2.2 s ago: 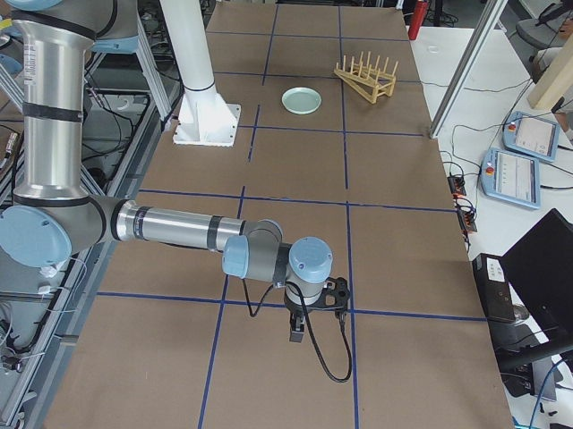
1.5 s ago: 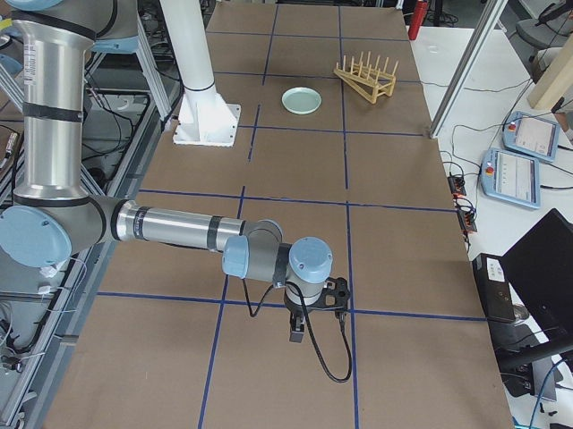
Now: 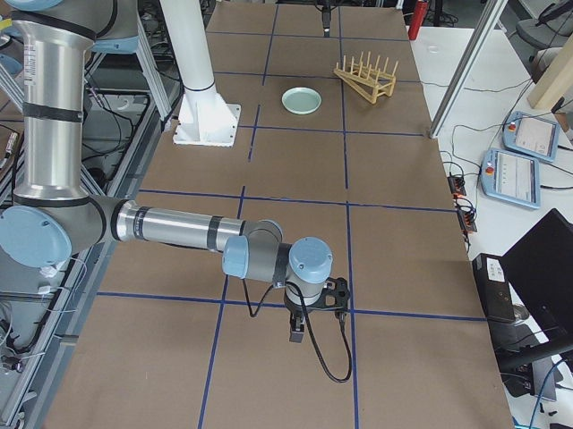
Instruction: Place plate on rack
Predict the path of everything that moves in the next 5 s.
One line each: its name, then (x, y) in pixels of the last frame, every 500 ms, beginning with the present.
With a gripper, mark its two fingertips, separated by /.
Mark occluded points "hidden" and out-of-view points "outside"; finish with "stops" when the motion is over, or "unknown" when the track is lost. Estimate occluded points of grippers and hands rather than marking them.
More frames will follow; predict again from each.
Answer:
pale green plate: (302, 100) (302, 100) (302, 100) (302, 100) (302, 100) (302, 100) (300, 100) (297, 99) (310, 75) (330, 44) (351, 11)
robot's left gripper: (327, 34)/(327, 42) (311, 73)/(312, 85) (300, 100)/(300, 113) (298, 106)/(298, 119) (298, 109)/(298, 120) (297, 112)/(297, 119) (297, 114)/(296, 119) (297, 115)/(297, 115) (309, 88)/(309, 89) (334, 46)/(334, 46) (352, 12)/(353, 12)

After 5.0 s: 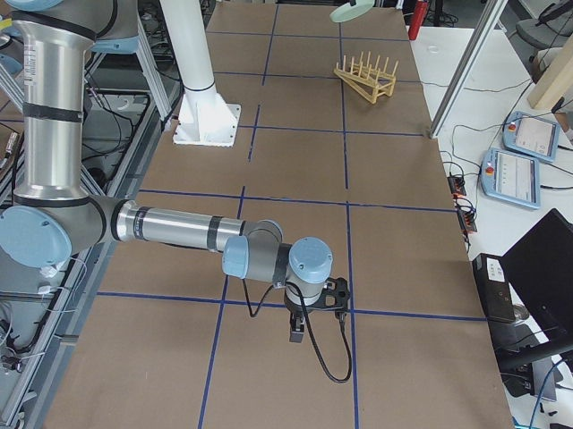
pale green plate: (352, 10) (365, 12) (378, 14) (388, 19) (391, 29) (390, 36) (389, 43) (388, 48) (386, 53) (385, 59) (384, 64)
robot's left gripper: (353, 11)/(353, 11) outside (383, 2)/(383, 1) (392, 3)/(392, 2) (393, 16)/(393, 15) (393, 25)/(393, 24) (393, 31)/(393, 31) (392, 37)/(392, 37) (390, 43)/(391, 43) (389, 48)/(389, 47) (386, 54)/(390, 46)

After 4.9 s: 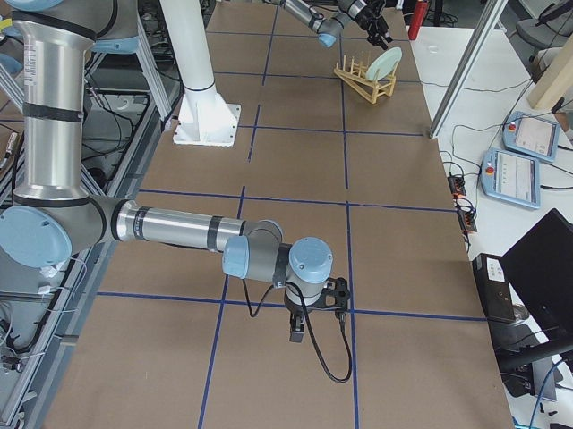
robot's left gripper: (387, 53)/(390, 47) (383, 55)/(390, 43) (380, 43)/(384, 32) (370, 17)/(372, 14) (360, 2)/(357, 8) outside/(348, 6) outside/(340, 4) outside/(326, 4) outside/(318, 5) stops

